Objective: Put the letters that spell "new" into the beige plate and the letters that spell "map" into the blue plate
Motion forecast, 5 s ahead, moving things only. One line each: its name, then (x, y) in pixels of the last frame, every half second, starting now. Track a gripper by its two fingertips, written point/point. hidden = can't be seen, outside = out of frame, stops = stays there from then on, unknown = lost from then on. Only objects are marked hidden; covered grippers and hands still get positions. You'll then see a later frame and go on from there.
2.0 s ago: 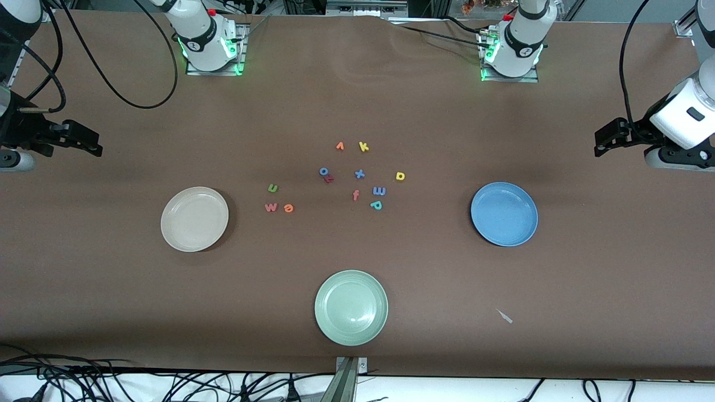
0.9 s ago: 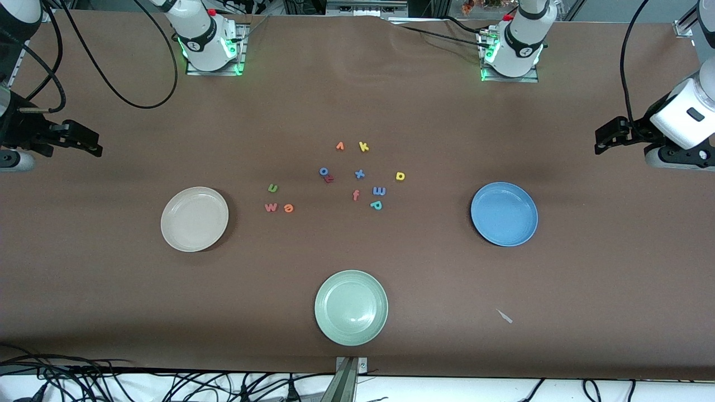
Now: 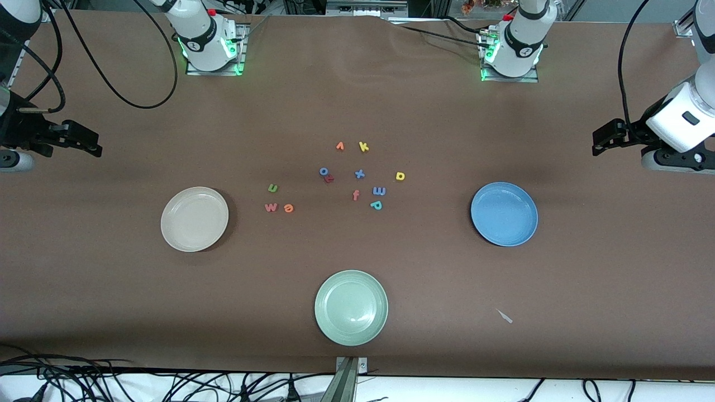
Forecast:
green letter n: (273, 188) (273, 188) (273, 188) (273, 188) (273, 188) (273, 188) (273, 188) (273, 188) (271, 188) (259, 192) (247, 195)
robot's left gripper: (595, 151)/(640, 154) (591, 151)/(637, 155) (590, 151)/(635, 155) (578, 160)/(622, 166) (522, 161)/(562, 172) (426, 166)/(459, 177) (392, 171)/(420, 178) (391, 169)/(407, 173) (396, 173)/(404, 175) (414, 175)/(422, 178) (490, 200)/(498, 204)
robot's right gripper: (54, 153)/(98, 153) (58, 154)/(102, 154) (82, 161)/(124, 158) (146, 177)/(184, 178) (203, 179)/(235, 184) (236, 174)/(264, 181) (250, 181)/(277, 189) (255, 185)/(281, 192) (257, 185)/(283, 191) (262, 187)/(280, 191) (269, 188)/(277, 190)

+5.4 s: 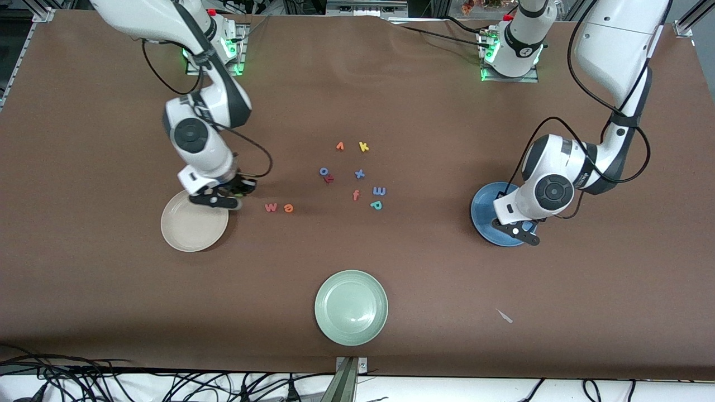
green letter n: (238, 198) (200, 204) (198, 207) hidden (202, 208) (202, 208) (202, 208) (202, 208) (202, 208) hidden hidden
pink letter w: (270, 208) (270, 208) (270, 208) (270, 208) hidden hidden hidden hidden hidden hidden (214, 212)
blue letter m: (379, 191) (379, 191) (379, 191) hidden hidden hidden hidden hidden hidden hidden (492, 203)
robot's left gripper: (506, 206)/(520, 213) (470, 194)/(498, 209) (413, 184)/(443, 191) (364, 180)/(393, 184) (367, 185)/(393, 188) (370, 188)/(388, 190) (383, 192)/(395, 194) (435, 197)/(449, 200) (491, 202)/(503, 207) (484, 200)/(501, 207) (451, 191)/(480, 204)
robot's right gripper: (236, 192)/(244, 193) (183, 197)/(192, 197) (184, 202)/(203, 202) (232, 200)/(251, 204) (251, 206)/(270, 211) (261, 208)/(279, 213) (261, 207)/(279, 212) (264, 207)/(276, 211) (265, 207)/(276, 211) (239, 207)/(250, 210) (199, 208)/(211, 209)

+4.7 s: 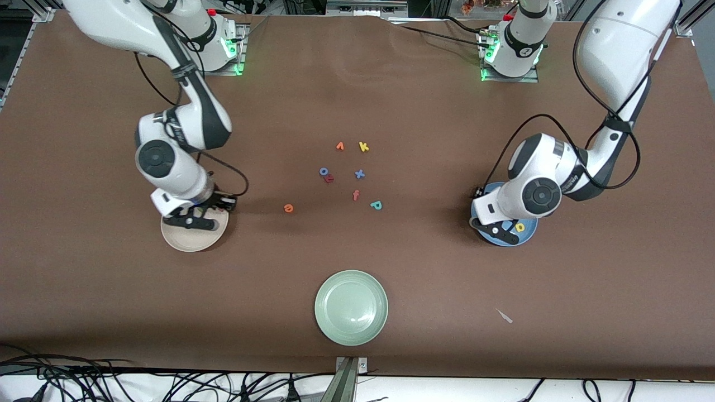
orange letter e: (288, 208) (288, 208) (288, 208) hidden (288, 208) (288, 208) (284, 208) (247, 213) hidden (189, 214) (189, 214)
robot's left gripper: (476, 198)/(500, 209) (427, 185)/(458, 194) (383, 188)/(413, 191) (368, 190)/(394, 204) (365, 190)/(387, 208) (372, 195)/(385, 208) (374, 201)/(385, 212) (376, 205)/(382, 211) (403, 209)/(410, 214) (457, 217)/(464, 223) (484, 220)/(491, 227)
robot's right gripper: (214, 208)/(226, 209) (201, 206)/(217, 208) (222, 203)/(241, 208) (268, 204)/(287, 210) (279, 206)/(297, 212) (281, 207)/(296, 212) (284, 209)/(292, 212) (232, 212)/(242, 214) (166, 208)/(176, 208) (165, 209)/(185, 208) (149, 210)/(181, 210)

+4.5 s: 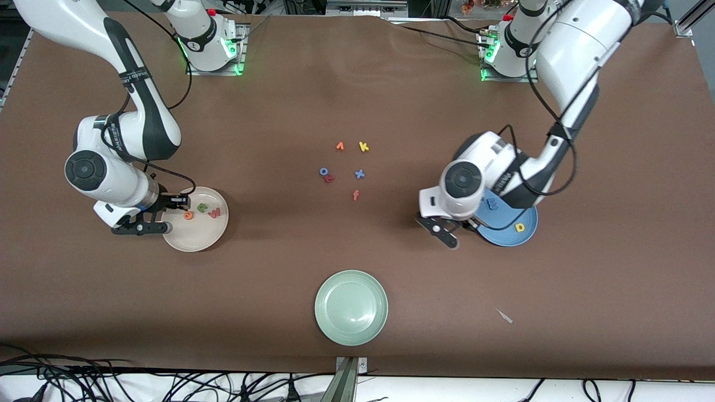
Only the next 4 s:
robot's left gripper: (452, 216)/(459, 222) (483, 220)/(490, 227) (482, 212)/(501, 233) (478, 187)/(509, 208) (523, 168)/(566, 182) (559, 155)/(604, 157) (566, 153)/(611, 153) (565, 149)/(610, 149) (563, 143)/(609, 144)
robot's right gripper: (165, 209)/(185, 208) (151, 211)/(182, 211) (114, 188)/(153, 189) (84, 179)/(125, 182) (75, 158)/(117, 161) (75, 158)/(117, 162) (71, 158)/(113, 162) stops

